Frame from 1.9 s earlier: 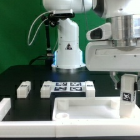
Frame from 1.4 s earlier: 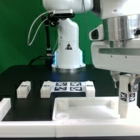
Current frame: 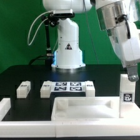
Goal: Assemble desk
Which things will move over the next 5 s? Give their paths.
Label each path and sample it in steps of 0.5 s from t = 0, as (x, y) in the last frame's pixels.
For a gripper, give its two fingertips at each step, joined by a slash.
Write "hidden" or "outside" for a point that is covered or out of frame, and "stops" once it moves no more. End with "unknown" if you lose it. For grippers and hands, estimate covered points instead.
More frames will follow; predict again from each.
gripper: (129, 74)/(134, 79) (128, 74)/(134, 79) (126, 67)/outside (120, 70)/outside (101, 79)/(124, 78) (93, 85)/(114, 83) (85, 86)/(105, 84) (82, 87)/(101, 86) (80, 87)/(99, 87) (80, 91)/(98, 91) (83, 91)/(94, 91)

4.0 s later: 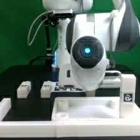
white table leg: (90, 89) hidden hidden hidden (87, 83) (83, 75) (80, 65) (78, 71) (69, 70) (62, 72) (60, 79)
gripper: (80, 87)/(99, 87) (80, 91)/(98, 91) (83, 91)/(94, 91) (84, 91)/(93, 91) (82, 77)/(91, 77) (79, 76)/(88, 76) (74, 61)/(84, 59) (70, 63)/(81, 62) (63, 58)/(75, 58) (56, 59)/(68, 59) (54, 67)/(66, 67)

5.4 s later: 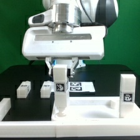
white table leg: (61, 89) (59, 91) (61, 94) (61, 94) (61, 94) (61, 94) (60, 94) (60, 94) (61, 94) (60, 94) (59, 94)
gripper: (55, 76)/(67, 76) (53, 80)/(65, 80) (55, 82)/(67, 83) (49, 82)/(72, 83) (47, 82)/(74, 83) (51, 79)/(78, 78) (46, 82)/(72, 81) (54, 81)/(65, 81) (57, 81)/(63, 83) (60, 81)/(61, 84) (55, 81)/(75, 83)

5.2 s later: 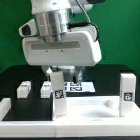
white table leg: (59, 94) (63, 95) (62, 95) (62, 95) (62, 95) (62, 95) (63, 95) (63, 95) stops
gripper: (54, 81)/(75, 83) (55, 82)/(80, 81) (60, 82)/(71, 83) (66, 82)/(68, 85) (62, 83)/(69, 86) (55, 83)/(76, 84) (54, 86)/(80, 84) (59, 85)/(70, 86) (60, 85)/(63, 88) (59, 86)/(65, 87) (52, 86)/(73, 87)

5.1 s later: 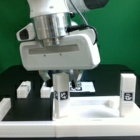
gripper: (51, 86)/(74, 87) (48, 87)/(75, 84) (55, 86)/(68, 85) (61, 84)/(69, 86) (67, 86)/(68, 88) (63, 86)/(75, 89) (57, 86)/(78, 87) (52, 88)/(79, 86) (57, 88)/(69, 88) (61, 87)/(65, 89) (61, 87)/(66, 89)

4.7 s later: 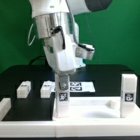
gripper: (61, 86)/(64, 89) (60, 86)/(74, 89) (51, 88)/(74, 88) (53, 89)/(74, 87) (57, 88)/(68, 88) (63, 86)/(70, 89) (68, 88)/(68, 91) (69, 88)/(67, 91) (70, 88)/(64, 91) (72, 87)/(62, 93) (92, 70)/(85, 76)

